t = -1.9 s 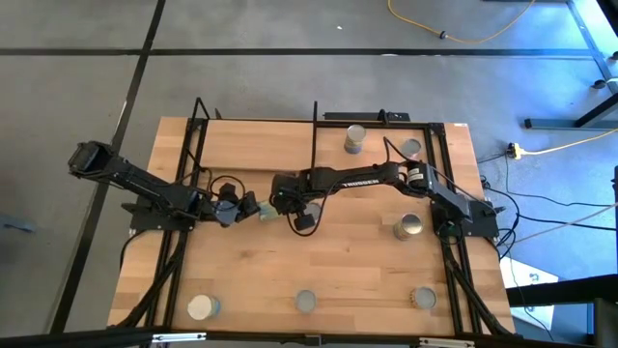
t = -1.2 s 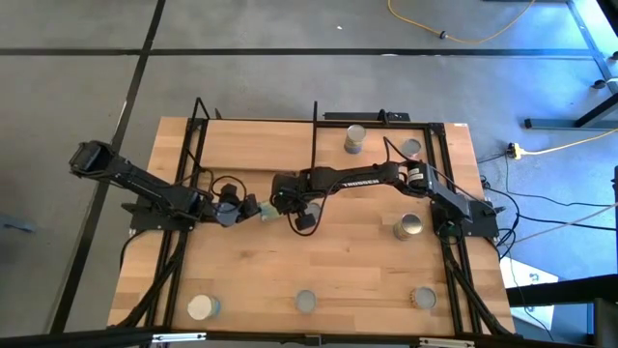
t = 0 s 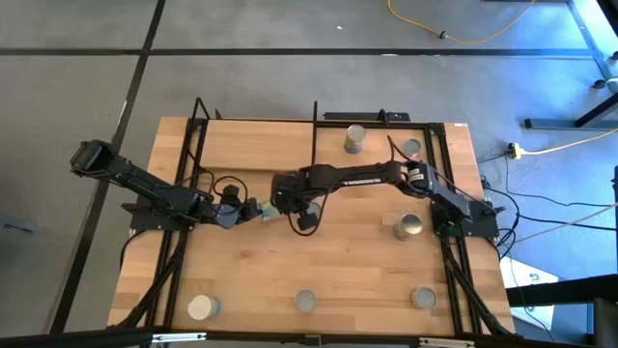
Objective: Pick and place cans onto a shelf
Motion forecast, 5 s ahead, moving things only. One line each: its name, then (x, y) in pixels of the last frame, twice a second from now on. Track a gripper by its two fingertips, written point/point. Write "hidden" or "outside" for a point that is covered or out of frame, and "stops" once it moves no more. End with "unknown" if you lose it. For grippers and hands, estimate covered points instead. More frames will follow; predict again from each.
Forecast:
green and yellow can: (270, 210) (270, 210) (269, 210) (264, 215) (238, 219) (206, 203) (205, 208) hidden hidden hidden hidden
robot's left gripper: (260, 213)/(260, 213) (260, 214)/(260, 214) (260, 217)/(260, 217) (253, 221)/(253, 221) (232, 225)/(233, 225) (193, 205)/(193, 205) (193, 213)/(193, 213) (211, 224)/(211, 224) (223, 233)/(223, 233) (227, 239)/(227, 239) (228, 238)/(228, 238)
robot's right gripper: (291, 207)/(291, 206) (288, 204)/(288, 203) (282, 197)/(282, 196) (285, 196)/(285, 195) (285, 193)/(285, 192) (282, 188)/(282, 187) (277, 186)/(277, 185) stops

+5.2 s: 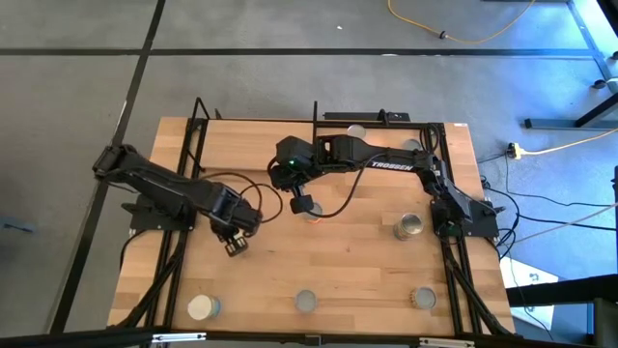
robot's left gripper: (228, 236)/(228, 236) (230, 233)/(230, 233) (231, 236)/(232, 238) (233, 227)/(234, 229) (226, 214)/(227, 217) (219, 215)/(220, 217) (222, 221)/(222, 221) (224, 220)/(224, 220) (225, 212)/(227, 215) stops

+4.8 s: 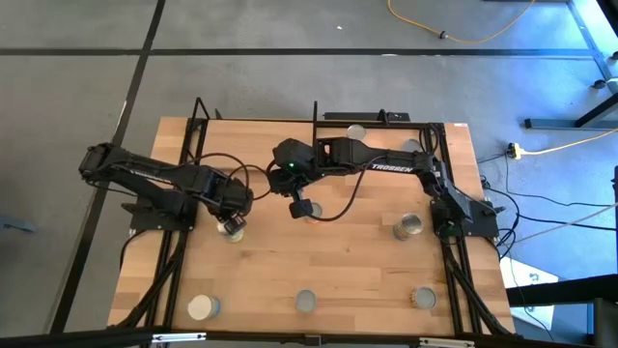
green and yellow can: (231, 230) (231, 230) (231, 230) (231, 230) (231, 230) (231, 230) (238, 228) (238, 228) (238, 231) (239, 221) (240, 191)
robot's left gripper: (227, 213)/(229, 215) (227, 213)/(228, 216) (227, 214)/(228, 217) (227, 215)/(229, 218) (229, 215)/(230, 218) (230, 214)/(232, 217) (231, 215)/(231, 216) (231, 216)/(231, 216) (229, 221)/(229, 221) (236, 215)/(236, 215) (241, 188)/(241, 188)
robot's right gripper: (273, 192)/(272, 191) (273, 192)/(272, 191) (273, 192)/(272, 191) (273, 191)/(272, 191) (273, 192)/(272, 191) (273, 191)/(272, 191) (273, 191)/(272, 191) (273, 191)/(272, 191) (276, 185)/(276, 184) (284, 182)/(284, 181) (297, 180)/(296, 180)

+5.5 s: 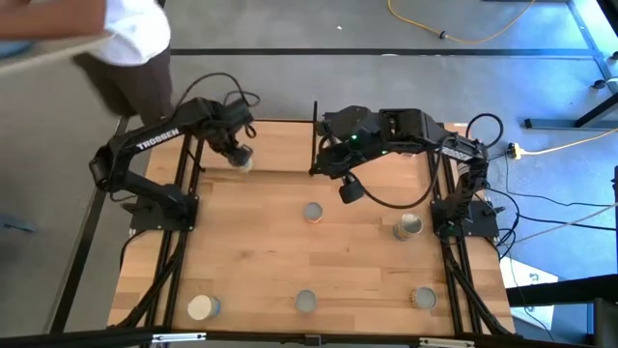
robot's left gripper: (230, 152)/(230, 152) (227, 142)/(227, 142) (226, 142)/(226, 142) (226, 141)/(226, 141) (226, 141)/(227, 142) (230, 127)/(232, 128) (238, 118)/(239, 119) (224, 149)/(226, 150) (242, 165)/(242, 165) (245, 164)/(245, 164) (243, 160)/(243, 160)
robot's right gripper: (310, 173)/(310, 172) (313, 174)/(313, 173) (313, 174)/(313, 173) (313, 174)/(313, 173) (313, 174)/(313, 173) (313, 174)/(312, 173) (297, 175)/(297, 174) (284, 174)/(284, 174) (298, 140)/(298, 139) (313, 104)/(313, 104) (315, 105)/(315, 104)

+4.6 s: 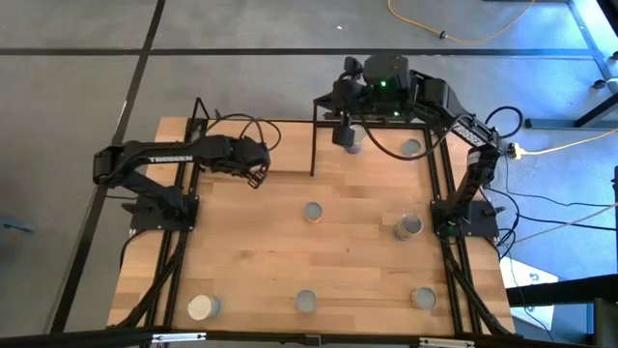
robot's left gripper: (245, 164)/(245, 164) (242, 158)/(242, 158) (233, 147)/(233, 147) (237, 153)/(237, 153) (229, 144)/(229, 144) (222, 136)/(222, 136) (223, 146)/(223, 146) (211, 143)/(211, 143) (213, 137)/(213, 137) (214, 132)/(214, 132) (224, 133)/(224, 133)

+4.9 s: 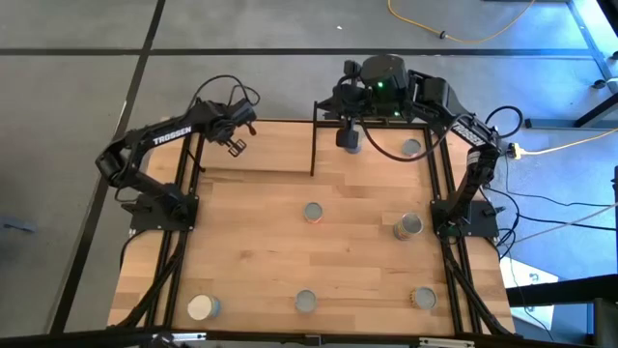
robot's left gripper: (221, 133)/(221, 133) (240, 141)/(240, 141) (235, 178)/(235, 178) (213, 216)/(214, 218) (192, 243)/(193, 247) (196, 278)/(195, 282) (195, 290)/(194, 294) (200, 290)/(200, 294) stops
robot's right gripper: (318, 106)/(318, 106) (331, 112)/(331, 111) (361, 118)/(361, 117) stops

